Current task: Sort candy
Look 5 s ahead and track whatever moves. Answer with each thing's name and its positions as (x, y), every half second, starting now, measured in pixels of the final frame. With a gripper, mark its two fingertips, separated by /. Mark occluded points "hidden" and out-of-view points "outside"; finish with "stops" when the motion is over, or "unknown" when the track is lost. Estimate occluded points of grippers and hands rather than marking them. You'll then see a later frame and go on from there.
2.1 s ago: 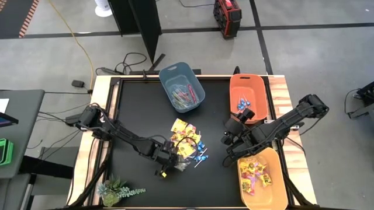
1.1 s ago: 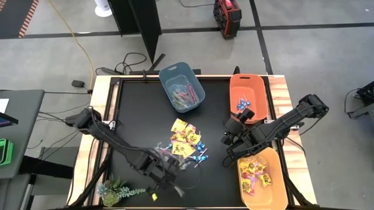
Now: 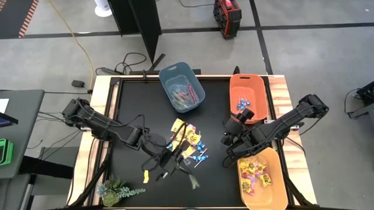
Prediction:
clear-wrapped candy stick: (194, 181) (176, 194) (179, 150) (187, 92) (183, 97) stops
yellow and pink candy packet: (193, 138) (193, 138) (193, 138) (193, 138) (193, 138) (193, 138) (193, 138) (193, 138) (192, 139) (204, 145) (234, 157)
robot's left gripper: (190, 177)/(190, 178) (176, 190)/(175, 190) (197, 147)/(197, 148) (184, 92)/(184, 92) (177, 87)/(182, 93) (183, 111)/(185, 120) (175, 134)/(177, 143) (169, 130)/(173, 138) stops
robot's right gripper: (223, 122)/(229, 113) (222, 123)/(229, 113) (222, 123)/(229, 113) (222, 121)/(229, 112) (222, 121)/(229, 112) (221, 124)/(228, 115) (206, 144)/(209, 133) (196, 142)/(198, 132) (192, 143)/(192, 140) (197, 145)/(197, 145) (237, 161)/(237, 161)

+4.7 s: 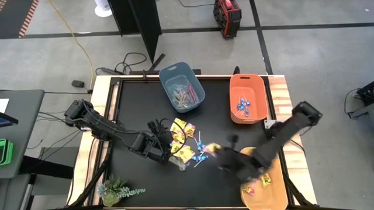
yellow and pink candy packet: (212, 149) (243, 161) (249, 165) (249, 164) (251, 164) stops
blue lollipop: (202, 160) (202, 160) (202, 160) (202, 160) (202, 160) (202, 160) (202, 161) (201, 162) (199, 161) (197, 169) (210, 150)
robot's left gripper: (169, 129)/(172, 137) (170, 128)/(173, 136) (171, 129)/(175, 137) (176, 131)/(179, 139) stops
robot's right gripper: (213, 149)/(213, 149) (249, 163)/(249, 162) (253, 167)/(256, 164) (246, 169)/(250, 159) (207, 167)/(207, 156) (208, 164)/(208, 154) (207, 163)/(207, 156) (204, 163)/(203, 155) (202, 161)/(202, 158) (200, 168)/(199, 166) (202, 169)/(202, 167)

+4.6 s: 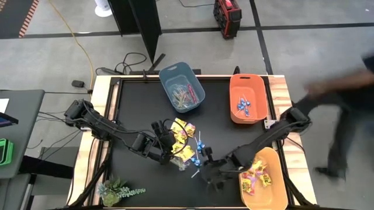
blue lollipop: (198, 171) (212, 145) (227, 119) hidden hidden (236, 103) stops
blue lollipop: (198, 160) (198, 160) (198, 160) (198, 160) (198, 160) (198, 160) (198, 159) (198, 159) (198, 158) (198, 163) (198, 170)
robot's right gripper: (200, 172)/(199, 170) (202, 160)/(202, 158) (227, 117)/(228, 116) (244, 106)/(245, 105) (239, 108)/(246, 102) (210, 128)/(216, 118) (202, 165)/(202, 153) (196, 168)/(196, 157) (199, 163)/(199, 160) (200, 167)/(200, 167) (195, 179)/(195, 179)

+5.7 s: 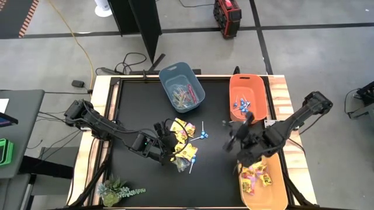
clear-wrapped candy stick: (181, 164) (181, 164) (181, 164) (181, 164) (181, 164) (181, 164) (181, 164) (181, 165) (182, 143) (182, 109) hidden
blue lollipop: (227, 122) (233, 112) (234, 107) stops
robot's left gripper: (176, 133)/(179, 142) (176, 133)/(179, 142) (173, 134)/(176, 142) (170, 152)/(169, 161) (165, 151)/(165, 159) (165, 148)/(165, 156) (165, 152)/(165, 155) (161, 154)/(161, 156) (171, 139)/(172, 139) (179, 104)/(179, 105) (184, 112)/(184, 112)
robot's right gripper: (221, 122)/(221, 122) (238, 104)/(238, 104) (237, 105)/(246, 101) (230, 117)/(238, 109) stops

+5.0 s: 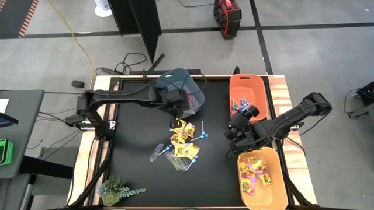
clear-wrapped candy stick: hidden (172, 123) (178, 103) (182, 96) (181, 101) stops
robot's left gripper: (184, 112)/(184, 112) (172, 127)/(171, 128) (174, 93)/(174, 94) (181, 88)/(182, 89) (173, 98)/(178, 108) (154, 140)/(159, 150) (151, 150)/(155, 159) (151, 153)/(155, 161) (152, 151)/(156, 160) (153, 153)/(154, 154) (153, 147)/(153, 147)

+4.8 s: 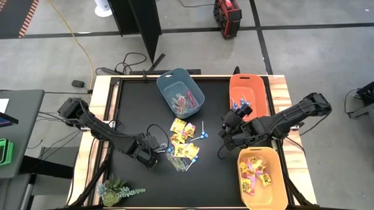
clear-wrapped candy stick: (159, 150) (162, 147) (164, 161) (175, 119) (182, 95) (180, 101) stops
yellow and pink candy packet: (191, 151) (191, 151) (191, 151) (191, 151) (191, 151) (191, 151) (191, 151) (191, 151) (188, 151) (190, 155) (199, 175)
robot's left gripper: (154, 152)/(154, 152) (160, 149)/(160, 149) (156, 175)/(156, 175) (175, 117)/(175, 117) (175, 92)/(177, 94) (177, 129)/(177, 137) (173, 148)/(174, 157) (173, 138)/(175, 146) stops
robot's right gripper: (221, 117)/(228, 109) (221, 117)/(228, 109) (221, 117)/(228, 109) (219, 117)/(226, 109) (219, 117)/(226, 109) (219, 119)/(225, 111) (211, 139)/(214, 129) (194, 159)/(193, 149) (189, 156)/(189, 148) (188, 154)/(188, 154) (203, 180)/(203, 180)

